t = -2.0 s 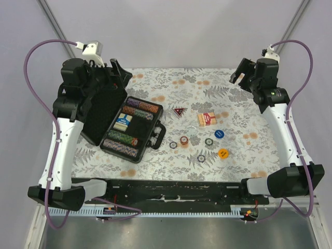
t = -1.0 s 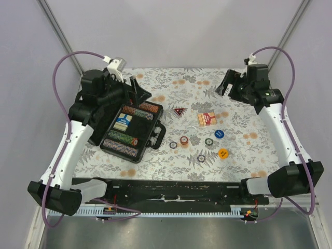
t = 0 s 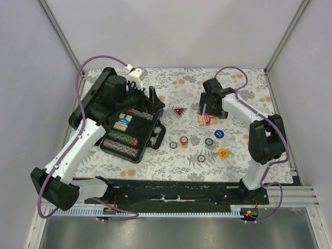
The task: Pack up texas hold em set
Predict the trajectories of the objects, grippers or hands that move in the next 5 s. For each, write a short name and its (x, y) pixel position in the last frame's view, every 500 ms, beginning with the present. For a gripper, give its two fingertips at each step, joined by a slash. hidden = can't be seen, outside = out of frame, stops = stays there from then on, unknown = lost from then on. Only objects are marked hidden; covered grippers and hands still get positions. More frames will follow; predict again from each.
red card deck box: (207, 119) (207, 119) (207, 119) (207, 119) (206, 119) (201, 112) (189, 107) (187, 107) (186, 108) (170, 112) (150, 118)
robot's left gripper: (151, 100)/(164, 105) (149, 100)/(163, 104) (146, 100)/(160, 104) (144, 97)/(159, 102) (144, 98)/(159, 102) (151, 105)/(165, 106) (171, 112)/(182, 112) (175, 112)/(183, 110) (178, 111)/(182, 110) (177, 112)/(179, 111) (149, 118)/(151, 117)
robot's right gripper: (203, 114)/(220, 117) (208, 111)/(218, 123) (210, 109)/(216, 122) (209, 111)/(213, 124) (209, 114)/(213, 123) (202, 105)/(207, 115) (188, 102)/(193, 113) (184, 102)/(189, 113) (181, 102)/(186, 114) (181, 102)/(190, 117) (202, 101)/(212, 115)

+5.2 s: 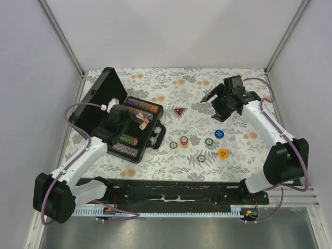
red card deck box: (141, 121) (142, 122) (143, 124) (143, 124) (143, 125) stops
robot's left gripper: (140, 123)/(142, 121) (141, 124)/(143, 122) (142, 126)/(143, 123) (142, 125)/(143, 122) (143, 124)/(144, 122) (140, 132)/(145, 122) (136, 133)/(142, 122) (137, 134)/(143, 126) (138, 136)/(144, 128) (142, 135)/(145, 131) (141, 135)/(147, 129)
robot's right gripper: (202, 102)/(212, 116) (201, 103)/(211, 117) (201, 104)/(211, 118) (199, 106)/(209, 119) stops

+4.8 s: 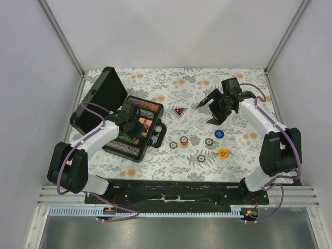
clear round dealer button: (192, 130) (192, 130) (192, 130) (192, 130) (192, 130) (192, 130) (192, 130) (189, 128) (177, 124) (142, 117) hidden
robot's left gripper: (142, 136)/(146, 132) (141, 122)/(145, 118) (141, 125)/(142, 125) (140, 128)/(141, 128) (142, 120)/(144, 119) (137, 110)/(145, 106) (135, 113)/(146, 109) (134, 115)/(146, 111) (130, 112)/(142, 108) (110, 110)/(122, 104) (102, 114)/(114, 107)
robot's right gripper: (197, 108)/(207, 121) (198, 108)/(208, 121) (202, 114)/(210, 120) (203, 116)/(211, 122) (195, 120)/(210, 125) (182, 130)/(198, 130) (184, 133)/(199, 132) (185, 132)/(196, 132) (173, 121)/(185, 121) (136, 116)/(147, 112) (122, 126)/(131, 119)

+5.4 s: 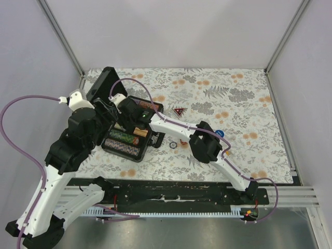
red and black triangular marker: (179, 112) (179, 112) (179, 112) (179, 112) (179, 112) (179, 112) (179, 112) (179, 111) (176, 107) (146, 118) (143, 124)
robot's left gripper: (102, 114)/(115, 108) (103, 114)/(115, 108) (108, 106)/(121, 101) (127, 97)/(140, 96) (131, 96)/(144, 96) (130, 96)/(144, 96) (131, 96)/(144, 96) (130, 96)/(144, 96) (126, 95)/(140, 95) (118, 95)/(132, 95) (112, 95)/(127, 95)
robot's right gripper: (122, 124)/(130, 117) (119, 125)/(129, 115) (121, 117)/(134, 108) (177, 99)/(194, 97) (179, 115)/(193, 110) (176, 113)/(189, 107) (176, 112)/(187, 107) (176, 112)/(185, 108) (173, 108)/(183, 105) (145, 116)/(155, 110) (143, 128)/(149, 119)

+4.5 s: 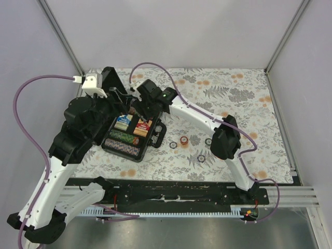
orange big blind button: hidden hidden hidden hidden hidden (223, 154) (223, 154) (223, 154) (221, 153) (219, 150) (214, 136)
robot's left gripper: (117, 95)/(132, 95) (112, 95)/(127, 95) (111, 96)/(125, 95) (111, 96)/(125, 95) (116, 94)/(130, 93) (138, 97)/(151, 98) (143, 98)/(156, 99) (144, 99)/(156, 99) (143, 98)/(155, 99) (142, 98)/(155, 98) (140, 97)/(153, 97)
robot's right gripper: (143, 118)/(152, 111) (143, 128)/(149, 119) (141, 128)/(147, 119) (140, 127)/(149, 115) (147, 113)/(160, 103) (190, 123)/(206, 122) (215, 141)/(231, 147) (215, 149)/(229, 154) (215, 150)/(228, 155) (216, 150)/(224, 154) (214, 135)/(222, 139)

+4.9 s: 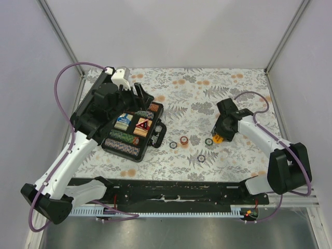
orange big blind button: (218, 139) (182, 118) (148, 119) (142, 126) stops
robot's left gripper: (140, 97)/(153, 97) (125, 94)/(139, 94) (109, 97)/(124, 95) (107, 98)/(123, 96) (107, 99)/(123, 97) (108, 99)/(123, 97) (108, 99)/(124, 97) (110, 100)/(126, 98) stops
robot's right gripper: (214, 136)/(222, 140) (177, 115)/(186, 116) (141, 117)/(149, 115) (138, 125)/(146, 121) (138, 126)/(146, 121) (139, 125)/(150, 120) (170, 106)/(184, 105) (202, 121)/(217, 124) (211, 132)/(226, 137) (212, 131)/(225, 137) (216, 132)/(224, 136)

